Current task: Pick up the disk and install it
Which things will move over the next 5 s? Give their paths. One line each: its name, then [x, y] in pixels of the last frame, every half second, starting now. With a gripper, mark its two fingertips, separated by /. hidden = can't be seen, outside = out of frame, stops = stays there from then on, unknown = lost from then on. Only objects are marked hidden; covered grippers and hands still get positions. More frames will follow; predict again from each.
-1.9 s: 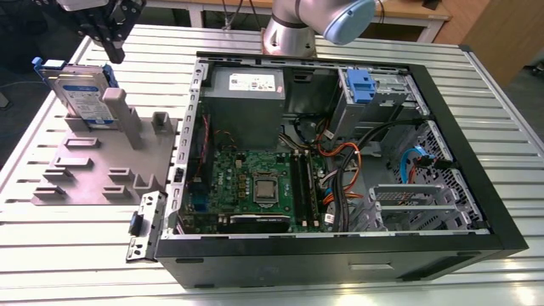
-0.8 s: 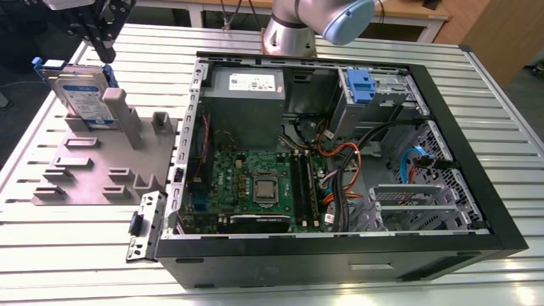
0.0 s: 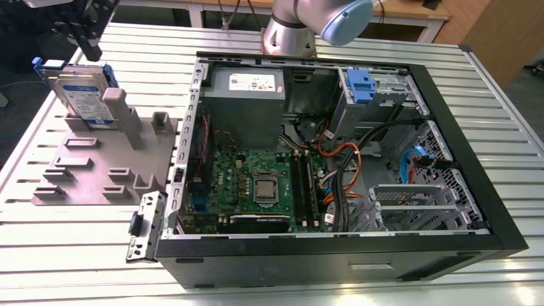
gripper: [101, 60]/[101, 60] [90, 59]/[90, 59] [88, 59]/[88, 59] [88, 59]/[88, 59] [87, 59]/[86, 59] [83, 59]/[83, 59] [82, 59]/[81, 59] [82, 59]/[81, 59] [82, 60]/[81, 60] [80, 59]/[80, 59] [72, 58]/[72, 58]

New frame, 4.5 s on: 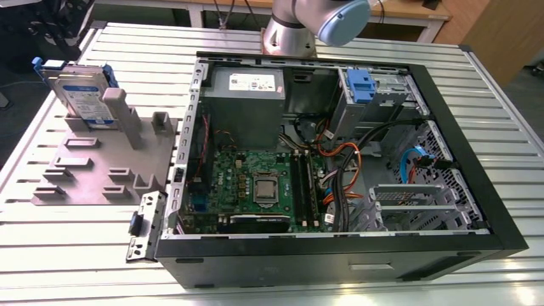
gripper: [80, 59]/[80, 59] [72, 58]/[72, 58] [67, 57]/[67, 57] [61, 56]/[61, 56] [56, 56]/[56, 56] stops

